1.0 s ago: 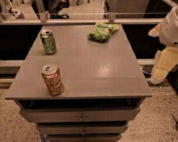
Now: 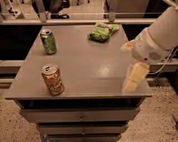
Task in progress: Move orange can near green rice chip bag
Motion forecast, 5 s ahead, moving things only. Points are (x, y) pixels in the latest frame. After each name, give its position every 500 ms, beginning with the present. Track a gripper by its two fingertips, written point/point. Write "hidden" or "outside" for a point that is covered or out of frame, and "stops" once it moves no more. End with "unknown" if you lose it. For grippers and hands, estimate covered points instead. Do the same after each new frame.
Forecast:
orange soda can: (53, 80) (53, 80) (53, 80) (53, 80) (53, 80) (53, 80) (53, 80) (53, 79) (54, 78) (61, 71) (69, 62)
robot gripper: (127, 92)/(122, 48) (107, 97)/(105, 53) (94, 98)/(93, 55) (83, 98)/(85, 56) (73, 97)/(77, 57) (62, 98)/(68, 58) (51, 98)/(58, 60) (43, 96)/(51, 64) (42, 90)/(48, 69) (50, 80)/(55, 61) (58, 70)/(63, 53)

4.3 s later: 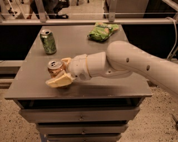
orange soda can: (58, 74) (66, 65) (74, 56) (84, 44) (98, 27) (108, 27) (119, 27) (119, 29) (117, 31) (115, 31) (114, 32)
robot gripper: (48, 83)/(53, 64) (55, 73)/(61, 56) (63, 64)/(68, 47) (73, 51)/(78, 36) (87, 32)/(92, 20) (98, 30)/(102, 20) (109, 28)/(112, 19) (107, 30)/(111, 22) (107, 30)/(110, 23) (105, 31)/(109, 24) (104, 31)/(108, 24)

